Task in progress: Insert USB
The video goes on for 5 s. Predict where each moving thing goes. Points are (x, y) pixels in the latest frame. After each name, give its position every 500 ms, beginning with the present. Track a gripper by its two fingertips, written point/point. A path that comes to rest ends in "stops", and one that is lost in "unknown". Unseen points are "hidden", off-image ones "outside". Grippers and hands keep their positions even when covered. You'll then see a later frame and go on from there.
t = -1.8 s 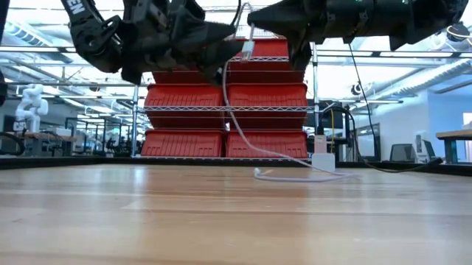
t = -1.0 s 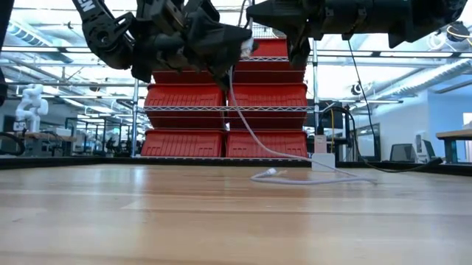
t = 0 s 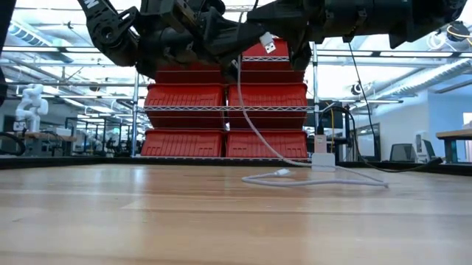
white USB cable: (276, 141) (271, 146) (268, 148) (256, 144) (221, 141) (187, 142) (197, 144) (216, 136) (221, 135) stops
white power strip: hidden hidden hidden hidden hidden hidden (456, 169) (393, 169) (330, 169) (318, 169) (317, 169)
red USB charger: hidden hidden hidden hidden hidden hidden hidden (351, 134) (307, 133) (297, 133) (297, 133)
robot's left gripper: (263, 33)/(263, 33) (263, 33)/(263, 33) (250, 53)/(250, 53) (236, 43)/(236, 43) (199, 33)/(199, 33) (182, 45)/(182, 45) (211, 55)/(211, 55) (247, 38)/(247, 38) (272, 61)/(272, 61) (296, 82)/(296, 82) (297, 98)/(297, 98)
robot's right gripper: (249, 17)/(249, 21) (264, 6)/(263, 23) (345, 49)/(344, 60) outside outside outside outside (423, 156)/(423, 156) (350, 164)/(350, 164) stops

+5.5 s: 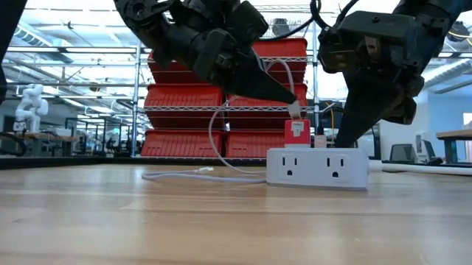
white USB cable: (224, 140) (226, 139) (228, 137) (228, 138) (225, 141) (217, 155) (214, 172) (214, 175) (214, 176) (206, 165) (198, 145)
robot's left gripper: (289, 102)/(289, 102) (290, 101)/(290, 101) (289, 94)/(288, 94) (284, 92)/(284, 92) (280, 95)/(280, 95) (279, 98)/(279, 98) (249, 113)/(249, 113) (195, 139)/(192, 139) (222, 176)/(208, 185) (204, 140)/(204, 140) (185, 93)/(185, 93)
robot's right gripper: (349, 164)/(349, 164) (350, 164)/(350, 164) (350, 164)/(350, 164) (350, 164)/(350, 164) (350, 164)/(350, 164) (350, 164)/(350, 164) (357, 157)/(357, 157) (356, 157)/(356, 157) (352, 155)/(352, 155) (349, 152)/(349, 152) (325, 102)/(324, 110)

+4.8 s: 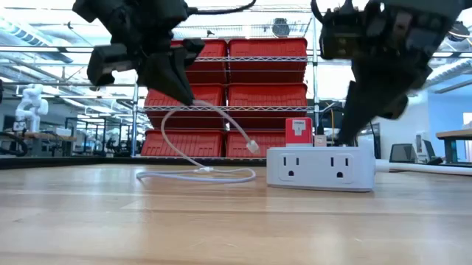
white USB cable: (196, 150) (200, 138) (201, 135) (201, 134) (199, 128) (205, 128) (237, 131) (239, 137) (241, 138) (243, 139) (245, 140)
white power strip: (321, 169) (323, 169) (326, 169) (328, 169) (330, 169) (331, 169) (333, 169) (335, 169) (337, 169) stops
red USB charger: (299, 132) (299, 132) (302, 132) (304, 132) (305, 132) (306, 132) (308, 132) (309, 132) (310, 132) stops
robot's left gripper: (190, 102)/(190, 103) (192, 68)/(192, 68) (194, 60)/(194, 60) (195, 60)/(195, 60) (198, 60)/(196, 60) outside (210, 22)/(204, 18) (243, 56)/(242, 55) (243, 57)/(243, 56) stops
robot's right gripper: (343, 135)/(343, 139) (286, 79)/(286, 87) (261, 81)/(259, 88) (246, 93)/(245, 95) (238, 60)/(238, 60) (242, 54)/(242, 54) (289, 43)/(289, 43) (297, 65)/(297, 65) (297, 70)/(297, 70) (306, 72)/(306, 72) (297, 79)/(297, 79)

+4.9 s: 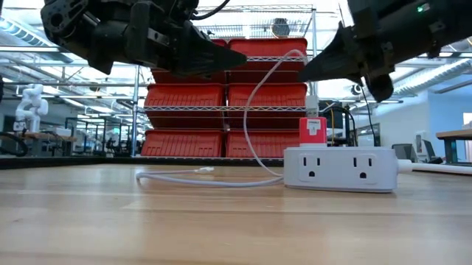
white power strip: (340, 169) (341, 169) (342, 169) (342, 169) (344, 169) (347, 170) (350, 170) stops
robot's left gripper: (244, 59)/(244, 59) (244, 60)/(244, 60) (244, 60)/(244, 60) (244, 61)/(244, 60) (244, 62)/(243, 62) (243, 64)/(243, 64) (243, 65)/(243, 65) (243, 65)/(243, 65) (243, 65)/(243, 65) (243, 67)/(242, 67) (242, 69)/(242, 69)
robot's right gripper: (301, 76)/(301, 76) (296, 67)/(296, 67) (303, 76)/(303, 76) (306, 76)/(306, 76) (306, 76)/(306, 76) (303, 83)/(303, 83) (305, 101)/(305, 101) (299, 92)/(301, 94) (296, 87)/(301, 93) (294, 68)/(301, 80) (331, 65)/(332, 79)

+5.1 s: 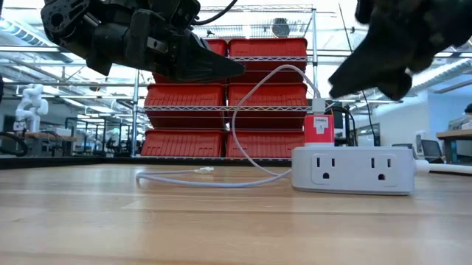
white USB cable: (239, 144) (239, 144) (237, 144) (236, 144) (235, 144) (235, 143) (242, 143) (236, 140) (228, 136) (199, 128) (193, 138)
white power strip: (353, 170) (351, 170) (348, 170) (342, 170) (336, 170) (357, 172) (378, 173) (378, 173) (373, 164) (317, 155) (289, 164)
red USB charger: (319, 130) (318, 130) (316, 130) (311, 130) (308, 130) (317, 128) (333, 127) (333, 127) (327, 124) (288, 128) (278, 137)
robot's left gripper: (242, 69)/(242, 69) (241, 71)/(241, 71) (240, 75)/(240, 75) (239, 79)/(238, 79) (237, 84)/(237, 84) (238, 98)/(238, 98) (245, 57)/(245, 57) (259, 84)/(255, 84) (230, 78)/(230, 79) (175, 42)/(175, 43) (176, 56)/(176, 58)
robot's right gripper: (330, 78)/(331, 90) (316, 96)/(317, 102) (314, 102)/(314, 103) (314, 117)/(314, 117) (314, 130)/(314, 130) (326, 125)/(326, 130) (339, 110)/(338, 119) (337, 108)/(336, 117) (337, 107)/(336, 116) (350, 118)/(348, 126) (330, 116)/(331, 122)

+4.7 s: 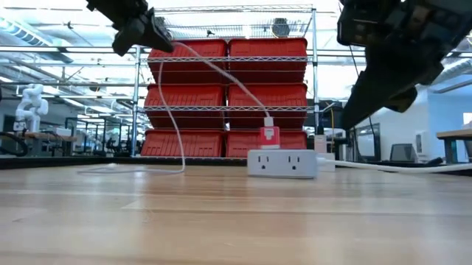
white USB cable: (181, 127) (200, 145) (213, 148) (223, 147) (223, 147) (223, 147) (219, 146) (223, 144) (227, 144) (217, 147) (203, 150)
white power strip: (282, 163) (295, 164) (298, 164) (298, 164) (297, 164) (295, 164) (285, 165) (313, 167) (320, 168) (332, 169) (346, 170)
red USB charger: (269, 138) (284, 137) (288, 137) (288, 137) (286, 138) (285, 138) (274, 138) (296, 134) (299, 134) (306, 132) (313, 130)
robot's left gripper: (171, 48)/(171, 48) (178, 56)/(178, 60) (187, 57)/(187, 56) (187, 69)/(186, 69) (186, 70)/(186, 70) (186, 71)/(186, 70) (185, 72)/(185, 71) (172, 96)/(172, 96) (162, 170)/(162, 170) (94, 177)/(94, 177) outside
robot's right gripper: (347, 117)/(346, 125) (307, 118)/(312, 123) (287, 120)/(292, 121) (285, 106)/(289, 107) (291, 122)/(292, 122) (292, 140)/(293, 140) (285, 145)/(285, 145) (292, 113)/(296, 119) (298, 109)/(302, 116) (305, 104)/(307, 113) (313, 68)/(312, 83)

